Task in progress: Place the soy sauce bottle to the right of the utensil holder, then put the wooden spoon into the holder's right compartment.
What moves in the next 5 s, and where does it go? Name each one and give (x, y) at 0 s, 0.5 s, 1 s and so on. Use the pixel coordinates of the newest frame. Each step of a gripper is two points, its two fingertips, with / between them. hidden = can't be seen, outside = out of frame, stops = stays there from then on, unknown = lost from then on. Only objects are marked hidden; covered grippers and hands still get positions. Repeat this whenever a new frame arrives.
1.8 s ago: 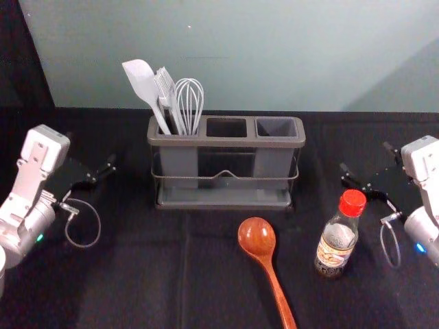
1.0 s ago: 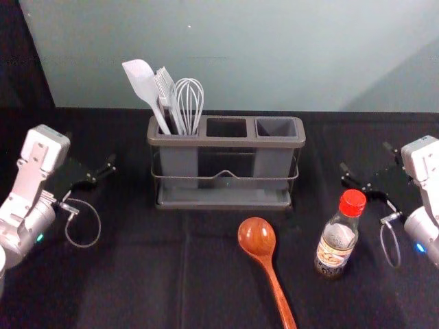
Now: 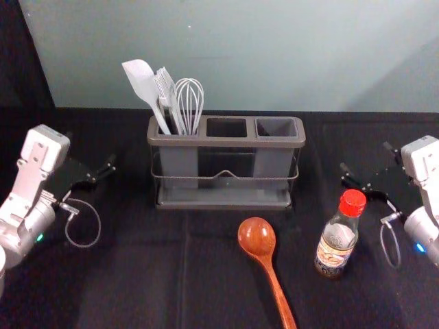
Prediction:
robot's right gripper: (343, 168)/(382, 147) (353, 168)/(394, 149) (371, 187)/(415, 164) (386, 209)/(432, 185) (363, 216)/(404, 187) (331, 219)/(369, 190) (320, 215)/(358, 188) (322, 211)/(360, 185) (323, 211)/(361, 186) (325, 209)/(358, 187) (335, 203)/(350, 192)

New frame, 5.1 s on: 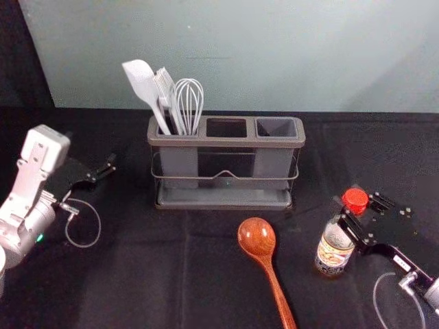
soy sauce bottle with red cap: (341, 234) (346, 219) (352, 200) (349, 181) (335, 167) (326, 161) (319, 156) (318, 157) (317, 158) stops
robot's right gripper: (335, 202)/(350, 192) (340, 188)/(355, 177) (351, 165)/(365, 154) (347, 150)/(361, 140) (329, 137)/(342, 128) (320, 129)/(333, 121) (312, 124)/(326, 116) (311, 125)/(324, 118) (309, 125)/(322, 118) (311, 122)/(330, 112) (316, 108)/(352, 89)

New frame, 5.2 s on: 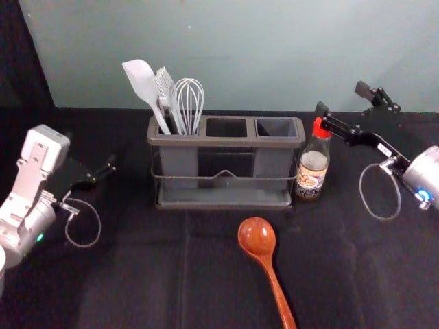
robot's right gripper: (319, 109)/(356, 88) (315, 124)/(354, 100) (305, 153)/(343, 125) (289, 182)/(325, 152) (267, 226)/(300, 192) (265, 248)/(296, 212) (265, 246)/(296, 211) (265, 257)/(297, 222) (269, 272)/(303, 239) (262, 270)/(297, 241) (251, 261)/(287, 237)

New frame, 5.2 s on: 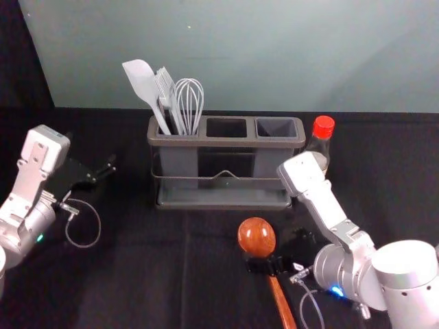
robot's right gripper: (248, 259)/(285, 235) (243, 258)/(280, 234) (242, 255)/(279, 231) (239, 253)/(276, 229) (238, 248)/(274, 225) (234, 245)/(270, 223) (234, 247)/(270, 225) (235, 248)/(270, 225) (237, 249)/(273, 226) (237, 248)/(271, 227) (239, 246)/(269, 225)

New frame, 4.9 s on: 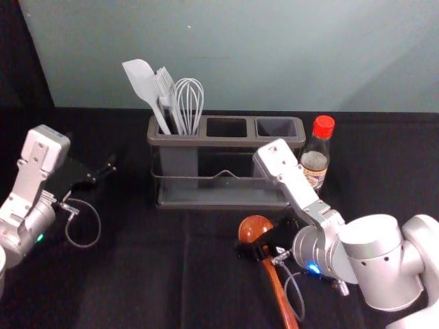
wooden spoon: (270, 269) (292, 269) (321, 262) (327, 234) (320, 202) (312, 169) (305, 143) (306, 143) (316, 135) (317, 110) (308, 82)
robot's right gripper: (239, 246)/(269, 227) (244, 254)/(274, 231) (287, 242)/(318, 217) (294, 206)/(329, 178) (279, 163)/(315, 132) (275, 126)/(316, 96) (275, 118)/(317, 89) (275, 118)/(317, 89) (286, 113)/(331, 86) (289, 90)/(335, 58) (278, 59)/(320, 23)

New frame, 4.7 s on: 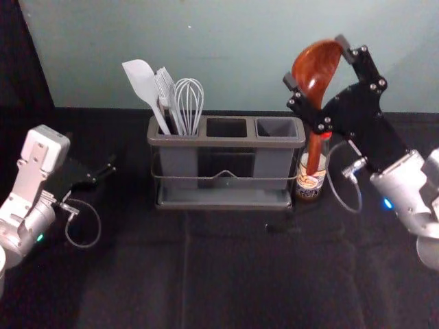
wooden spoon: (316, 98) (303, 71) (291, 64) (279, 57) (270, 62) (267, 86) (266, 104) (268, 119) (273, 127) (272, 130) (269, 132)
robot's right gripper: (287, 76)/(333, 42) (274, 52)/(316, 15) (264, 32)/outside (249, 25)/outside (240, 39)/(276, 7) (239, 62)/(274, 32) (239, 79)/(274, 51) (242, 94)/(276, 66) (251, 103)/(285, 76) (254, 107)/(295, 75) (263, 95)/(308, 62)

